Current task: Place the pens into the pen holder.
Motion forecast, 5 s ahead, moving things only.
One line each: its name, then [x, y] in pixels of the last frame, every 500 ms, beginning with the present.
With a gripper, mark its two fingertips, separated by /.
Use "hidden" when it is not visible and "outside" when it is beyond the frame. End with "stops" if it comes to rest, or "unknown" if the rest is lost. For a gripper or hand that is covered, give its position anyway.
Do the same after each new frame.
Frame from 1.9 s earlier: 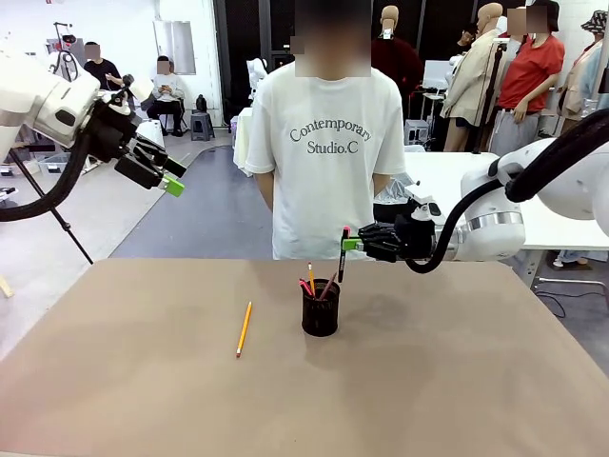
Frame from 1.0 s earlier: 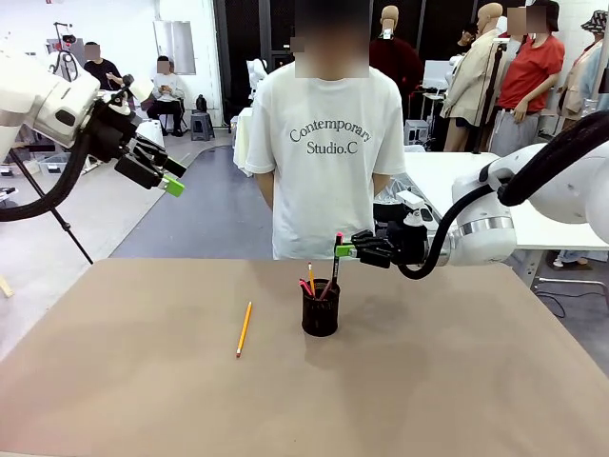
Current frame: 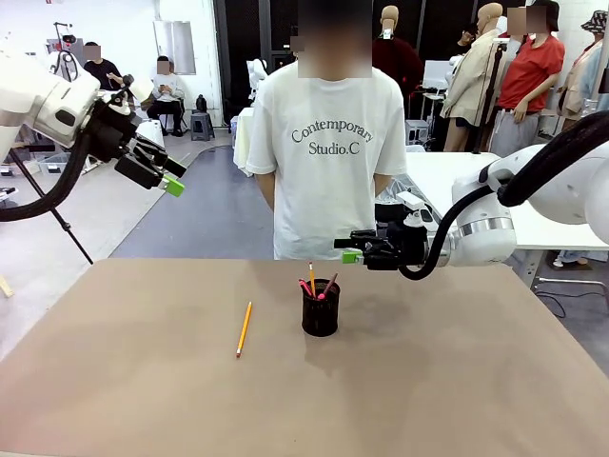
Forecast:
robot's right gripper: [334, 243]/[343, 256] [337, 240]/[349, 258] [339, 240]/[351, 257] [343, 243]/[357, 259] [361, 224]/[375, 238] [390, 198]/[403, 214] [424, 177]/[436, 193] [440, 165]/[456, 178] stops

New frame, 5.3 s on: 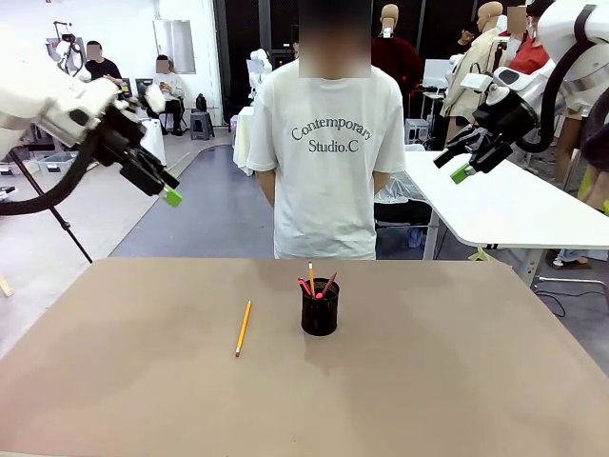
robot's left gripper: [179, 202]/[178, 184] [194, 234]/[178, 220] [196, 233]/[180, 218] [207, 241]/[184, 229] [236, 241]/[202, 233] [233, 245]/[200, 237] [260, 275]/[217, 267] [276, 273]/[232, 272] [277, 280]/[233, 278] [286, 297]/[244, 298] [263, 318]/[221, 320]

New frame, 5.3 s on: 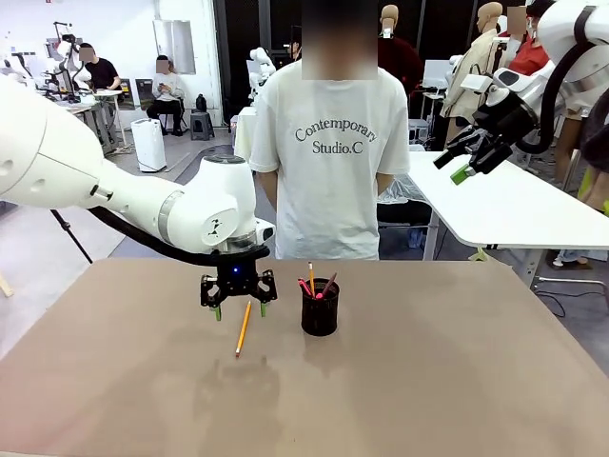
yellow pencil: [244, 329] [244, 329] [244, 329] [244, 329] [244, 329] [243, 329] [242, 329] [247, 323] [261, 288] [272, 251] [269, 235]
robot's left gripper: [262, 315]/[221, 318] [264, 317]/[223, 319] [268, 311]/[229, 312] [266, 315]/[229, 315] [266, 313]/[231, 312] [256, 313]/[234, 312] [248, 314]/[244, 314] [255, 317]/[252, 317] [268, 275]/[265, 276] [286, 213]/[285, 215] [282, 211]/[281, 212]

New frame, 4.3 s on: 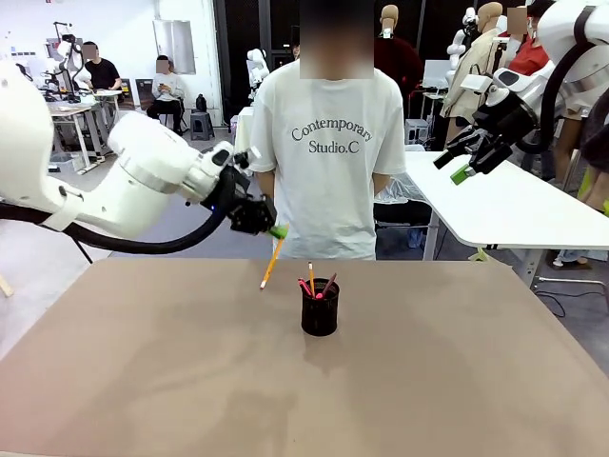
yellow pencil: [274, 257] [269, 241] [270, 226] [287, 201] [300, 198] [304, 204] [315, 235] [317, 255] [318, 254] [322, 256] [320, 281]
robot's left gripper: [283, 237]/[281, 238] [275, 212]/[275, 213] [280, 206]/[279, 207] [288, 172]/[287, 172] [298, 174]/[298, 174] [300, 178]/[299, 177] [323, 220]/[323, 218] [321, 238]/[321, 236] [321, 234]/[321, 232] [323, 234]/[323, 232] [327, 243]/[327, 235]

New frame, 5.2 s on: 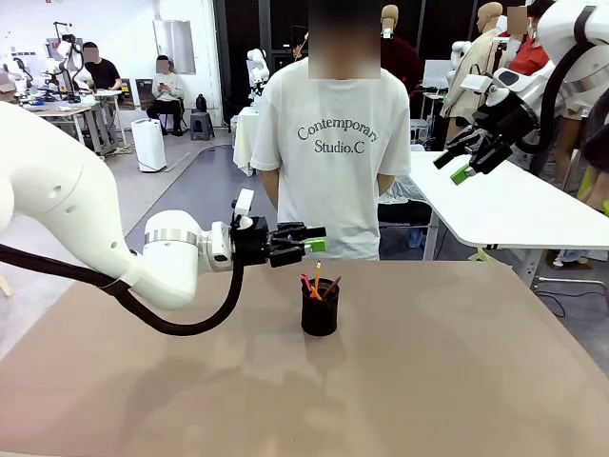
robot's left gripper: [325, 245]/[325, 232] [317, 251]/[319, 227] [315, 254]/[317, 231] [316, 251]/[318, 228] [295, 241]/[304, 220] [234, 236]/[254, 215] [206, 228]/[224, 211] [198, 215]/[205, 198] [197, 201]/[200, 185] stops

